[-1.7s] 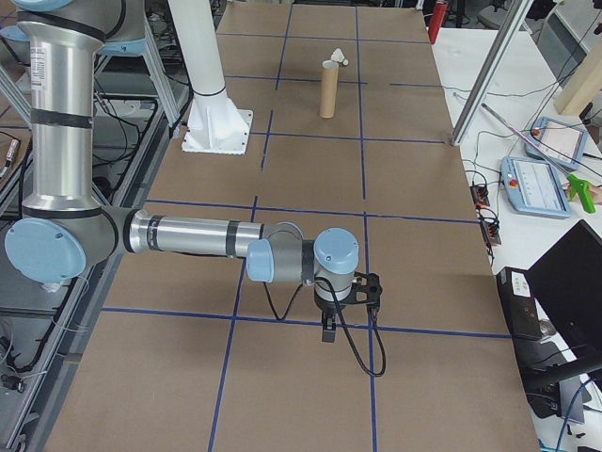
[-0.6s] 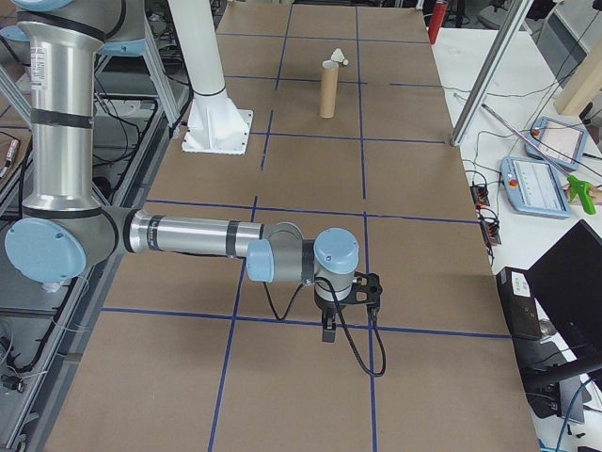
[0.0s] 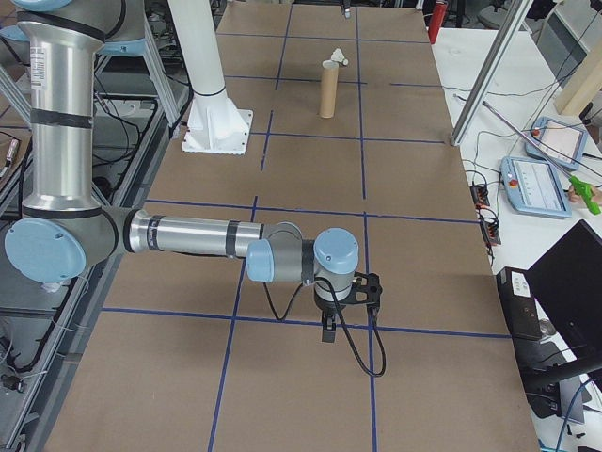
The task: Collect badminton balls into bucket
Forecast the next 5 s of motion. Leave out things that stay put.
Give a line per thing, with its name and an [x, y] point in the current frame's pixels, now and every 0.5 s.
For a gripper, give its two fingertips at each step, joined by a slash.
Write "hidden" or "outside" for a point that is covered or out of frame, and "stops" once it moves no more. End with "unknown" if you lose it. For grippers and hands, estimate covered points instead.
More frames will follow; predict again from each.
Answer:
white shuttlecock: [339, 57] [339, 57] [339, 57] [339, 57] [339, 57] [339, 57] [339, 57] [336, 54] [330, 43] [327, 26] [328, 14]
right gripper: [343, 14]/[348, 18] [341, 20]/[347, 23] [339, 26]/[345, 28] [337, 34]/[345, 36] [336, 43]/[345, 44] [335, 50]/[344, 50] [337, 50]/[341, 50] [334, 47]/[337, 47] [330, 36]/[332, 36] [327, 19]/[329, 20] [327, 6]/[330, 7]

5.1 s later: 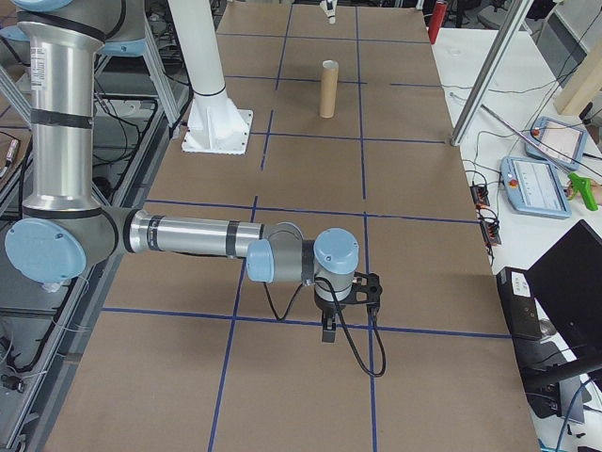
white shuttlecock: [328, 10] [329, 15] [331, 25] [333, 34] [333, 45] [332, 55] [330, 66] stops
right gripper: [327, 3]/[330, 4] [327, 9]/[330, 10] [328, 20]/[331, 22] [328, 33]/[331, 34] [328, 42]/[330, 44] [327, 50]/[329, 52] [326, 58]/[327, 60] [337, 46]/[339, 48] [349, 30]/[351, 33] [357, 21]/[359, 24] outside

